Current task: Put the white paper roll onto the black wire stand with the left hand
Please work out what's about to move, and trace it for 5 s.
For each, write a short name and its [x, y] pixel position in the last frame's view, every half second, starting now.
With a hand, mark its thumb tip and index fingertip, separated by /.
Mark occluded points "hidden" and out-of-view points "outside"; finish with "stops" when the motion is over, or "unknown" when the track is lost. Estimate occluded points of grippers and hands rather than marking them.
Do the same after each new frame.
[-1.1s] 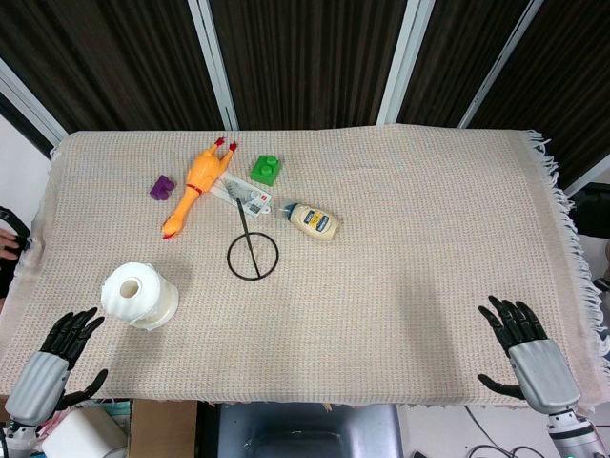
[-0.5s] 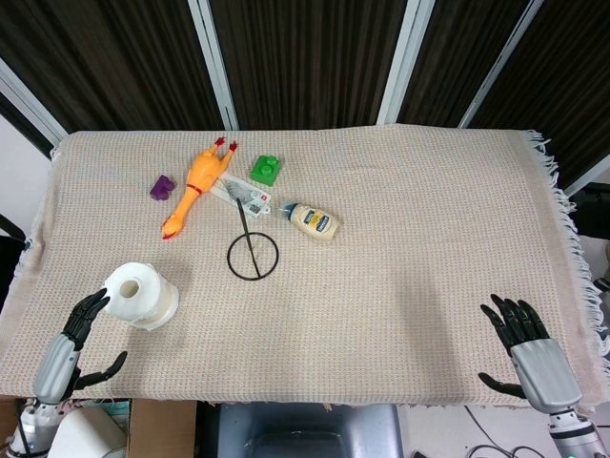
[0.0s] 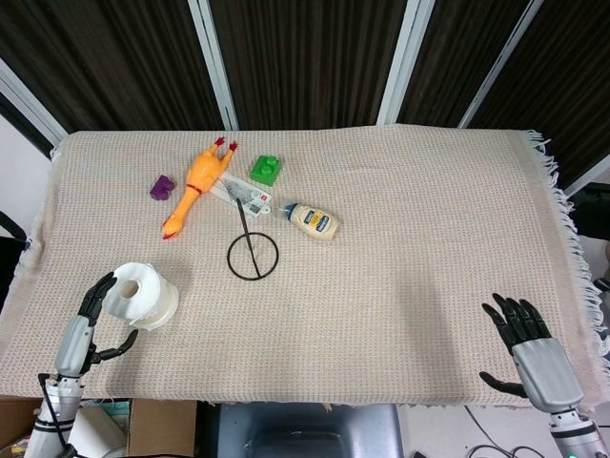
white paper roll: [140, 297] [140, 297] [142, 294] [137, 276] [126, 225] [163, 180] [203, 179] [226, 186] [237, 188] [243, 195] [250, 212]
left hand: [136, 330]/[116, 279] [144, 319]/[122, 270] [147, 309]/[128, 269] [140, 293]/[127, 257] [127, 253]/[104, 208] [167, 206]/[145, 157] [209, 201]/[192, 154] [233, 208]/[218, 162] [245, 208]/[232, 164] [251, 214]/[238, 167] [254, 221]/[238, 163]
right hand: [480, 373]/[482, 304] [480, 373]/[484, 304] [482, 373]/[486, 304] [482, 376]/[485, 306] [483, 379]/[486, 308] [491, 374]/[500, 302] [498, 371]/[509, 298] [500, 372]/[513, 299] stops

